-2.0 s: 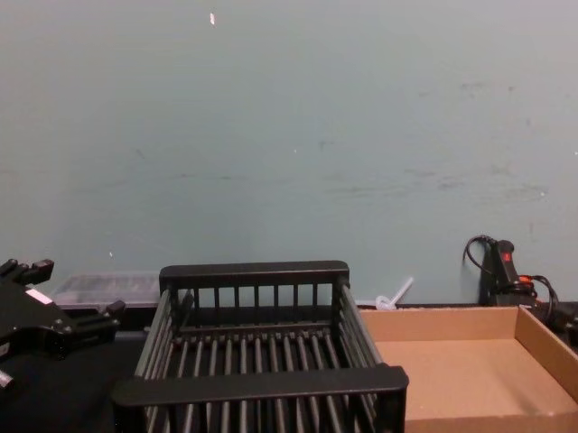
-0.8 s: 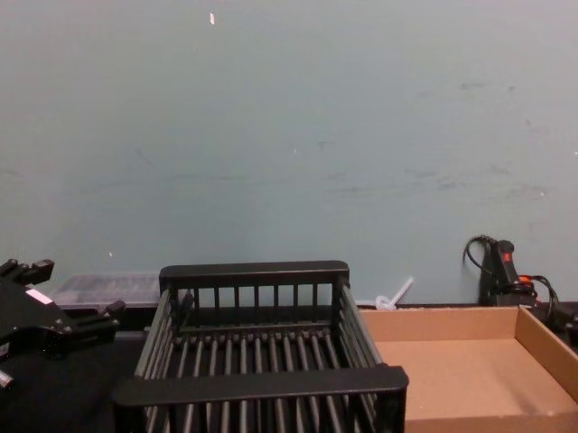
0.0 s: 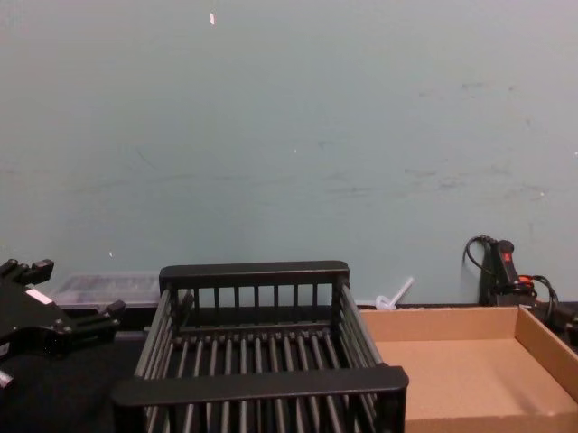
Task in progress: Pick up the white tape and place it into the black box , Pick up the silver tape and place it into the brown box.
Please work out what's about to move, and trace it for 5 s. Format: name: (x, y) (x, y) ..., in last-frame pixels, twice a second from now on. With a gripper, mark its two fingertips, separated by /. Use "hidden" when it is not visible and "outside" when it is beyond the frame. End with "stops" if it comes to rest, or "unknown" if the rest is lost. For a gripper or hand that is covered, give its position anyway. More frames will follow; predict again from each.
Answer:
right gripper: (569, 330)/(576, 320) (569, 330)/(576, 320) (562, 331)/(576, 322) (548, 348)/(576, 346) (553, 405)/(576, 405) outside outside outside outside outside outside

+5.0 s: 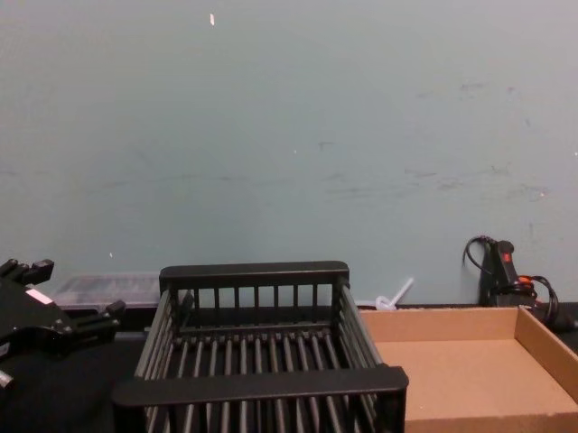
silver tape roll: hidden hidden (571, 430) (550, 365) (513, 319) (474, 313) (460, 338) (461, 368) stops
right gripper: outside outside outside (561, 337)/(573, 331) (525, 297)/(536, 290) (485, 292)/(495, 288) (470, 318)/(480, 313) (465, 318)/(485, 311) (452, 323)/(499, 306) (448, 324)/(503, 305) (450, 322)/(507, 301)

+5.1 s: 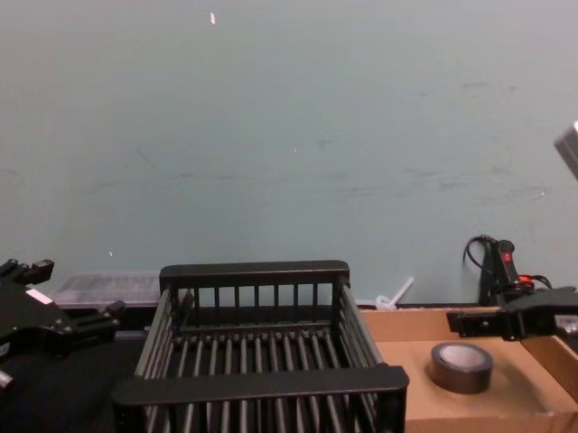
right gripper: (452, 321)/(508, 300) (474, 341)/(530, 313) (497, 379)/(543, 366) (477, 408)/(521, 405) (427, 429)/(478, 428) outside outside outside outside outside outside

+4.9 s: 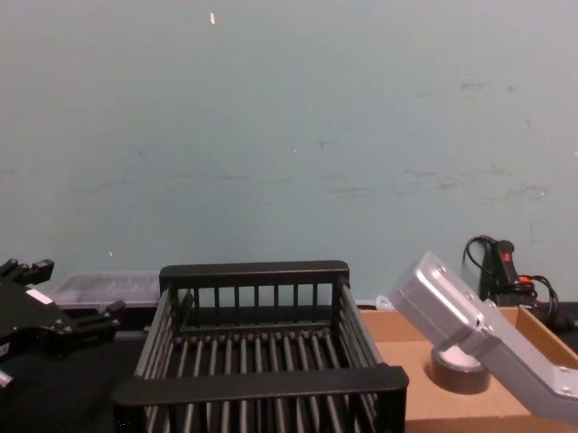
white tape roll: hidden hidden hidden hidden (310, 406) (309, 304) (299, 291) (286, 299) (276, 313) (276, 349) (277, 373)
right gripper: outside outside outside outside (325, 372)/(335, 359) (324, 276)/(334, 267) (315, 266)/(325, 258) (305, 278)/(315, 271) (297, 287)/(307, 281) (289, 289)/(317, 276) (277, 293)/(330, 271)

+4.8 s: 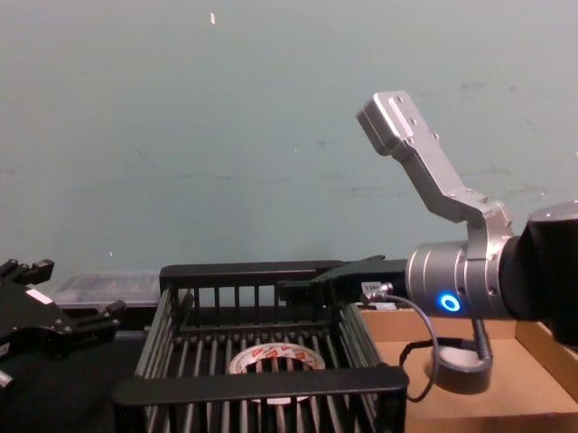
right gripper: (279, 291)/(329, 272) (273, 294)/(332, 270) (289, 291)/(345, 265) (355, 269)/(411, 246) (402, 272)/(462, 247) (443, 281)/(508, 253) (467, 289)/(534, 258) stops

